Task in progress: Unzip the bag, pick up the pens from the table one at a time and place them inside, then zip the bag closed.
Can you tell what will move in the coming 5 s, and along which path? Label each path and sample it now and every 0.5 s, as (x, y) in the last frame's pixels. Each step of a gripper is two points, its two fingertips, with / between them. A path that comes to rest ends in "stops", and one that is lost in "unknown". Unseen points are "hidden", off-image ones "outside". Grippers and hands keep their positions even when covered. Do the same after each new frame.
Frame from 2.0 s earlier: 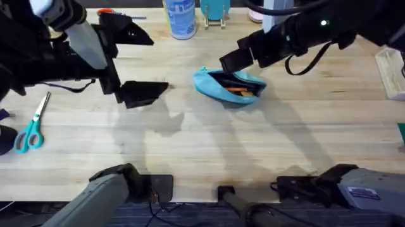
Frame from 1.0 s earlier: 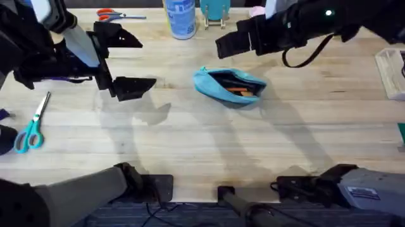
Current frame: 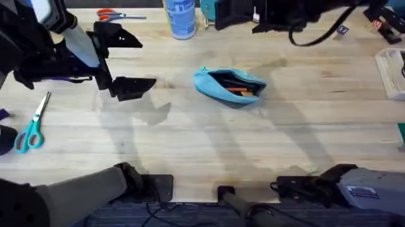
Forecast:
robot's right gripper: (220, 25)/(253, 29) (204, 26)/(237, 29) (198, 42)/(230, 42) (193, 54)/(222, 52) (187, 67)/(214, 63) (189, 75)/(216, 70) (194, 75)/(212, 72) (201, 73)/(204, 73) (203, 73)/(204, 73) (204, 71)/(204, 71) (201, 57)/(201, 57)

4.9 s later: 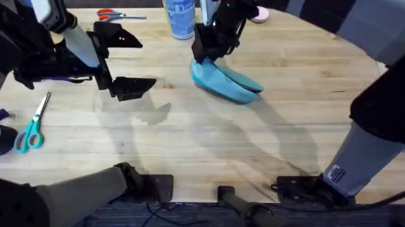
robot's right gripper: (202, 61)/(202, 61) (201, 55)/(201, 55) (199, 56)/(203, 56) (183, 48)/(214, 46) (184, 49)/(215, 48) (176, 49)/(207, 49) (180, 48)/(211, 51) (181, 53)/(211, 56) (182, 61)/(210, 63) (179, 64)/(205, 66) (186, 64)/(201, 65)

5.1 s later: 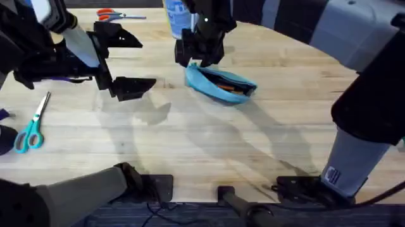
light blue zippered pencil bag: (220, 83) (220, 84) (221, 84) (222, 84) (226, 85) (228, 86) (228, 87) (226, 88) stops
robot's left gripper: (142, 47)/(155, 78) (142, 47)/(155, 78) (142, 47)/(155, 78) (142, 47)/(155, 78) (142, 47)/(155, 78) (142, 45)/(154, 76) (142, 45)/(154, 76) (142, 45)/(154, 76) (141, 43)/(154, 75) (143, 37)/(156, 70) (148, 50)/(159, 78)
robot's right gripper: (187, 64)/(200, 65) (194, 64)/(194, 64) (194, 64)/(194, 64) (195, 61)/(195, 61) (200, 67)/(200, 67) (201, 66)/(201, 66) (200, 67)/(200, 67) stops

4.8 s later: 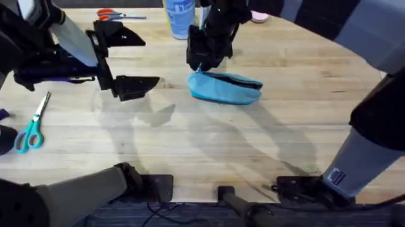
robot's left gripper: (145, 45)/(158, 75) (162, 58)/(168, 85) (179, 64)/(182, 89) (196, 59)/(198, 85) (201, 67)/(202, 80) (202, 74)/(202, 74) (202, 74)/(202, 74) (204, 75)/(204, 75) stops
robot's right gripper: (198, 68)/(198, 68) (198, 68)/(198, 68) (198, 68)/(198, 68) (198, 68)/(198, 68) (198, 68)/(198, 68) (198, 66)/(198, 66) (199, 66)/(199, 66) (206, 69)/(206, 69) (211, 66)/(211, 66) (220, 66)/(220, 66) (240, 70)/(240, 70)

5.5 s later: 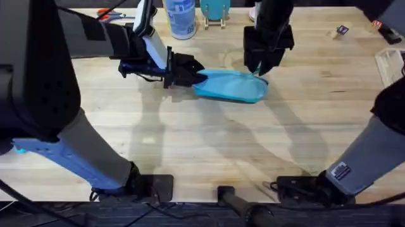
robot's left gripper: (206, 74)/(206, 74) (208, 73)/(208, 73) (208, 74)/(208, 74) (209, 75)/(209, 75) (209, 75)/(209, 75) (209, 75)/(209, 75) (207, 75)/(207, 75) (203, 73)/(203, 73) (202, 62)/(204, 84) (203, 64)/(204, 86) (193, 53)/(196, 76)
robot's right gripper: (260, 71)/(260, 71) (270, 71)/(270, 71) (279, 82)/(279, 82) (285, 85)/(285, 85) (282, 84)/(282, 84) (281, 90)/(281, 90) (284, 78)/(297, 84) (289, 59)/(322, 73) (293, 48)/(328, 64) (293, 49)/(328, 63) (299, 40)/(342, 46)

